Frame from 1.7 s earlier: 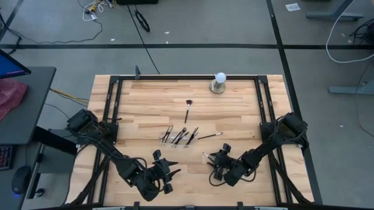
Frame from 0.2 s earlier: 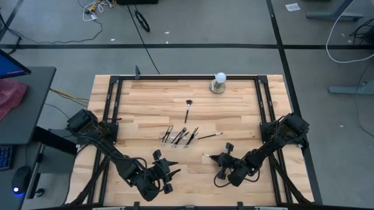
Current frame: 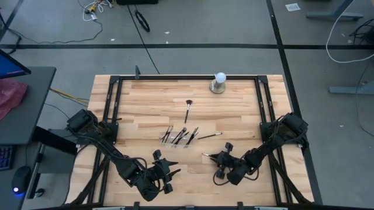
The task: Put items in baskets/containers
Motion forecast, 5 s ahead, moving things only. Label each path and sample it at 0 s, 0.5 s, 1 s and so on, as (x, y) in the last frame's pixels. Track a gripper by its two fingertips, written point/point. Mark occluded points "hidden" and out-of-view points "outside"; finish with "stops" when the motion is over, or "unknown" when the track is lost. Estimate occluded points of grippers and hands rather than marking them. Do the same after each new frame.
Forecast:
small thin makeup brush: (214, 159) (213, 158) (213, 157) (213, 157) (212, 163) (211, 172) (209, 173) (208, 172) (207, 172) hidden hidden
robot's left gripper: (178, 163)/(181, 169) (178, 163)/(181, 169) (178, 163)/(181, 169) (178, 163)/(181, 169) (187, 166)/(189, 172) (201, 167)/(202, 177) (202, 171)/(202, 179) (202, 174)/(202, 174) (196, 173)/(196, 173) (170, 153)/(170, 153) (157, 139)/(157, 139)
robot's right gripper: (211, 157)/(212, 154) (207, 157)/(208, 153) (208, 154)/(208, 154) (207, 155)/(207, 155) (203, 163)/(203, 163) (204, 175)/(204, 175) (203, 177)/(203, 176) (203, 176)/(203, 176) (206, 169)/(206, 163) (208, 168)/(208, 161) (207, 167)/(208, 160)

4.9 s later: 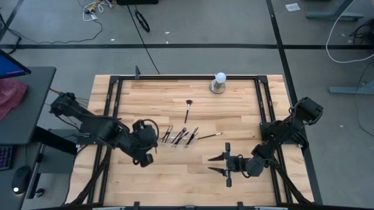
robot's left gripper: (157, 144)/(157, 144) (163, 133)/(163, 133) (168, 133)/(168, 133) (170, 131)/(170, 131) (169, 129)/(171, 132) (170, 126)/(173, 131) (174, 142)/(177, 148) (175, 156)/(178, 162) stops
robot's right gripper: (208, 167)/(208, 160) (207, 167)/(208, 160) (208, 168)/(208, 161) (208, 168)/(208, 161) (208, 168)/(208, 161) (209, 167)/(209, 160) (212, 150)/(215, 146) (202, 137)/(204, 135) (202, 140)/(202, 139) (208, 155)/(208, 155) (210, 154)/(211, 151)

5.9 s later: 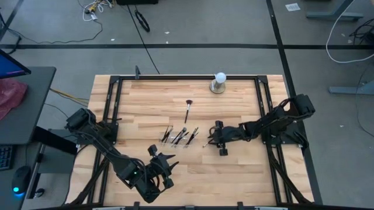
slim black makeup brush: (213, 139) (213, 139) (213, 139) (213, 139) (213, 139) (213, 139) (211, 138) (216, 138) (221, 140) (220, 151) (216, 171)
robot's left gripper: (176, 155)/(178, 161) (176, 155)/(179, 161) (176, 155)/(179, 161) (176, 155)/(179, 161) (176, 155)/(179, 161) (176, 155)/(179, 161) (176, 155)/(179, 161) (176, 155)/(179, 161) (176, 155)/(179, 161) (177, 156)/(180, 162) (196, 162)/(197, 168)
robot's right gripper: (208, 143)/(207, 138) (207, 144)/(206, 140) (208, 144)/(208, 140) (209, 144)/(208, 141) (211, 144)/(210, 140) (211, 141)/(210, 140) (208, 139)/(208, 139) (214, 137)/(214, 137) (215, 139)/(215, 139) (213, 152)/(213, 152) (210, 175)/(210, 175)

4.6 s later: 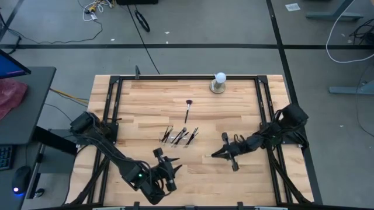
slim black makeup brush: (220, 153) (215, 176) (215, 178) (215, 178) (215, 178) (208, 174) (181, 153) (181, 135) stops
robot's left gripper: (179, 158)/(182, 164) (200, 166)/(201, 173) (209, 177)/(210, 184) (211, 181)/(211, 189) (212, 184)/(212, 185) (208, 179)/(208, 180) (186, 153)/(186, 154) (180, 133)/(180, 133) (180, 133)/(181, 133) (181, 135)/(182, 136) (180, 134)/(182, 138)
robot's right gripper: (212, 156)/(212, 155) (212, 180)/(211, 179) (213, 182)/(213, 182) (213, 183)/(213, 182) (213, 182)/(213, 182) (209, 175)/(207, 168) (212, 167)/(210, 160) stops

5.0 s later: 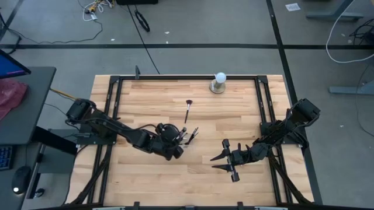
fan makeup brush: (188, 111) (188, 111) (188, 111) (188, 111) (188, 111) (188, 111) hidden hidden (191, 110) (192, 110) (197, 114)
robot's left gripper: (180, 134)/(182, 138) (179, 139)/(180, 145) (161, 98)/(164, 101) (152, 95)/(155, 98) (165, 100)/(167, 102) (170, 109)/(171, 111) (170, 111)/(171, 113) (170, 112)/(171, 115) (171, 119)/(172, 121) stops
robot's right gripper: (212, 167)/(210, 161) (211, 167)/(210, 162) (207, 157)/(207, 152) (201, 124)/(205, 121) (195, 107)/(200, 104) (187, 107)/(194, 103) (186, 110)/(192, 107) (190, 112)/(194, 109) (192, 116)/(195, 112) (195, 115)/(196, 114) (197, 117)/(197, 116)

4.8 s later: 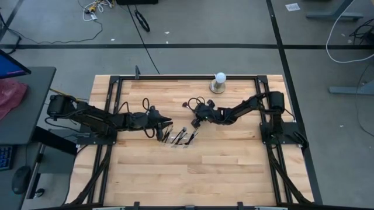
fan makeup brush: (193, 110) (204, 121) (208, 133) (206, 158) (196, 173) (191, 178) (191, 179) (190, 176) (186, 165) (183, 141) (182, 134)
robot's left gripper: (172, 119)/(173, 122) (173, 124)/(173, 127) (173, 121)/(173, 125) (169, 140)/(168, 144) (174, 165)/(173, 169) (191, 170)/(188, 182) (191, 183)/(189, 187) (190, 186)/(190, 186) (189, 163)/(189, 164) (185, 135)/(185, 136) (185, 131)/(186, 131)
robot's right gripper: (196, 115)/(196, 115) (205, 122)/(206, 121) (211, 134)/(211, 134) (207, 157)/(206, 156) (195, 177)/(194, 176) (192, 179)/(192, 178) (192, 180)/(192, 180) (190, 180)/(190, 178) (192, 163)/(192, 155) (202, 160)/(204, 154) (201, 159)/(204, 153)

